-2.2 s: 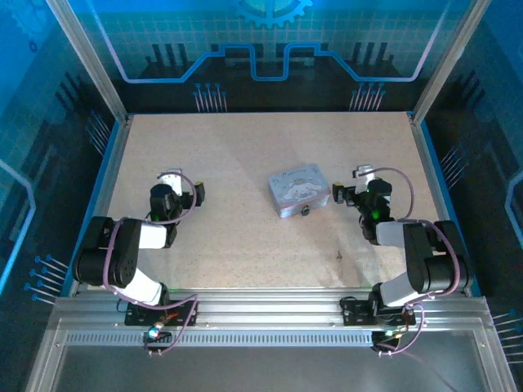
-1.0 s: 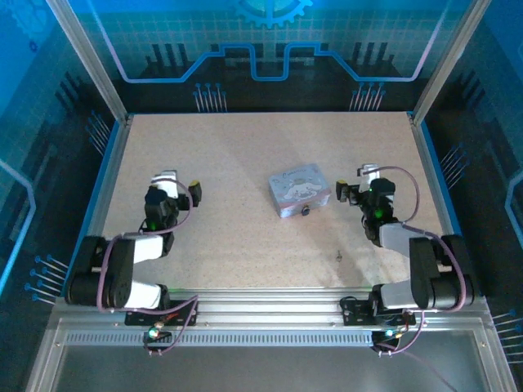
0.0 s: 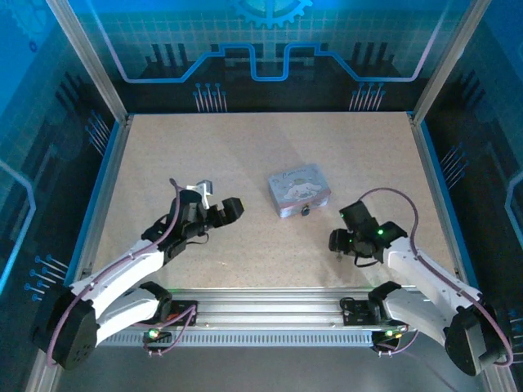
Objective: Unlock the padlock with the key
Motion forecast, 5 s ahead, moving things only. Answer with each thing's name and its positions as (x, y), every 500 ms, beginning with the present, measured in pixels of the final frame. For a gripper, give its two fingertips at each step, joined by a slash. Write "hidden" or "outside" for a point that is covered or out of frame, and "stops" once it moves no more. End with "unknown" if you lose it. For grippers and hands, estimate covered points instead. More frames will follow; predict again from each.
small metal key: (339, 256) hidden hidden hidden hidden hidden (303, 223) (287, 220) (283, 220) (281, 220) (278, 220)
robot's left gripper: (220, 211)/(241, 204) (230, 216)/(251, 210) (231, 215)/(251, 209) (231, 215)/(251, 209) (231, 215)/(251, 209) (231, 213)/(251, 206) (253, 210)/(265, 206) (276, 212)/(285, 210) (283, 211)/(284, 211) (279, 210)/(279, 210) (278, 210)/(279, 210)
robot's right gripper: (335, 242)/(352, 246) (335, 260)/(347, 261) (333, 258)/(343, 258) (335, 257)/(340, 258) (337, 255)/(338, 255) (333, 248)/(334, 248) (307, 224)/(307, 224) (289, 221)/(289, 221) (285, 221)/(285, 221) (289, 225)/(295, 223) (286, 223)/(290, 220)

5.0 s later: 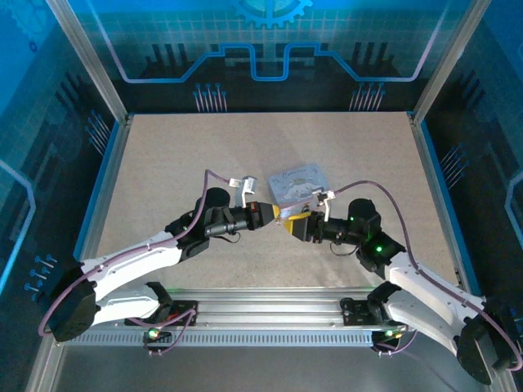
light blue tin box: (299, 190) (299, 190) (299, 190) (299, 190) (299, 190) (299, 190) (299, 190) (294, 191) (286, 191) (273, 190) (268, 189)
small padlock: (306, 211) (306, 211) (306, 211) (306, 211) (306, 211) (306, 211) (306, 211) (296, 212) (284, 212) (267, 211) (260, 209)
small metal key: (278, 220) (278, 220) (277, 220) (285, 221) (301, 222) (306, 223) (306, 223) (309, 218) (310, 214) (303, 210) (288, 198)
robot's left gripper: (278, 210)/(279, 210) (278, 210)/(279, 210) (278, 210)/(279, 210) (269, 211)/(281, 211) (255, 209)/(278, 203) (266, 210)/(289, 201) (263, 210)/(285, 201) (252, 210)/(273, 199) (237, 207)/(259, 196) (221, 197)/(242, 185) (215, 196)/(237, 189)
robot's right gripper: (286, 223)/(290, 220) (278, 224)/(282, 221) (277, 221)/(278, 220) (282, 222)/(282, 222) (304, 225)/(304, 225) (309, 227)/(309, 227) (309, 228)/(309, 228) (308, 228)/(308, 228) (311, 215)/(311, 215) (305, 215)/(306, 215) (287, 198)/(287, 198)

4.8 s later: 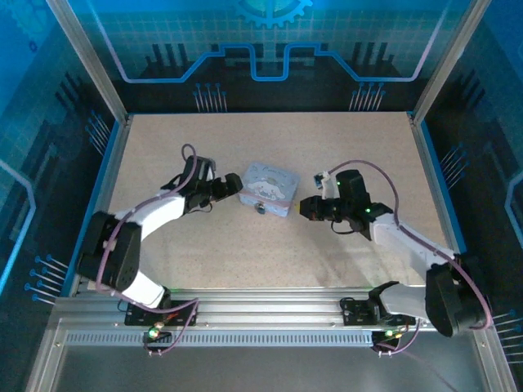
small metal key: (297, 205) (276, 187) (273, 188) (273, 188) (273, 188) (273, 188) (273, 188) (273, 188) (273, 188) (273, 188) (276, 192)
robot's left gripper: (216, 195)/(238, 185) (236, 214)/(257, 214) (248, 218)/(267, 219) (252, 210)/(269, 213) (257, 209)/(268, 212) (258, 210)/(268, 212) (259, 210)/(267, 212) (259, 210)/(267, 212) (261, 209)/(269, 211) (262, 209)/(268, 211) (267, 214)/(272, 215)
robot's right gripper: (297, 207)/(297, 207) (279, 189)/(279, 189) (276, 191)/(276, 191) (276, 192)/(276, 192) stops

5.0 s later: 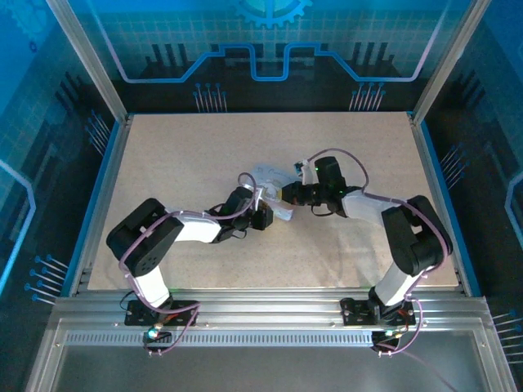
small metal key: (276, 192) (287, 200) (285, 236) (285, 234) (283, 230) (281, 227) (280, 226) (280, 225) (280, 223) (278, 221) (276, 218)
robot's right gripper: (279, 195)/(279, 195) (289, 201)/(290, 201) (289, 237)/(289, 237) (287, 235)/(287, 235) (285, 232)/(285, 232) (283, 228)/(283, 228) (282, 227)/(283, 227) (282, 227)/(282, 226) (281, 224)/(281, 224) (280, 222)/(280, 222) (278, 220)/(278, 220)

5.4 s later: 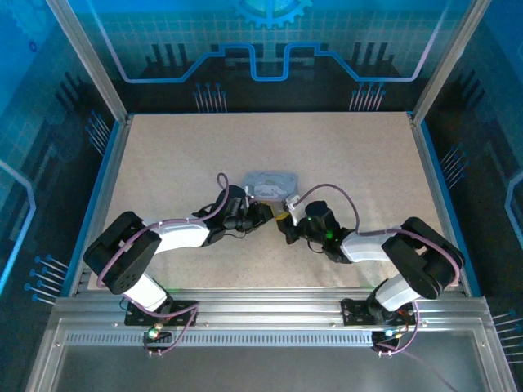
small metal key: (274, 216) (273, 219) (270, 223) (268, 226) (266, 229) stops
robot's left gripper: (270, 218)/(274, 216) (269, 219)/(273, 216) (266, 225)/(271, 222) (261, 228)/(271, 221) (242, 227)/(254, 216) (241, 231)/(251, 220) (246, 232)/(253, 222) (253, 234)/(258, 226) (258, 232)/(262, 225) (260, 229)/(262, 226) (260, 228)/(261, 226)
robot's right gripper: (276, 218)/(276, 218) (275, 219)/(275, 219) (273, 226)/(273, 226) (270, 229)/(270, 229) (267, 232)/(267, 232) stops

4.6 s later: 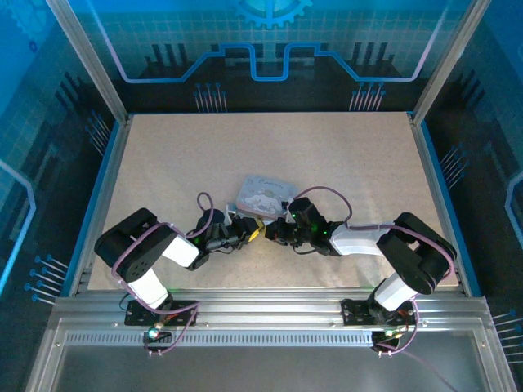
robot's right gripper: (264, 233)/(264, 233) (264, 233)/(266, 233) (272, 228)/(282, 228) (276, 223)/(289, 206) (271, 243)/(275, 223) (265, 241)/(268, 228) (263, 237)/(265, 228) (262, 235)/(263, 230) (262, 231)/(262, 230) stops

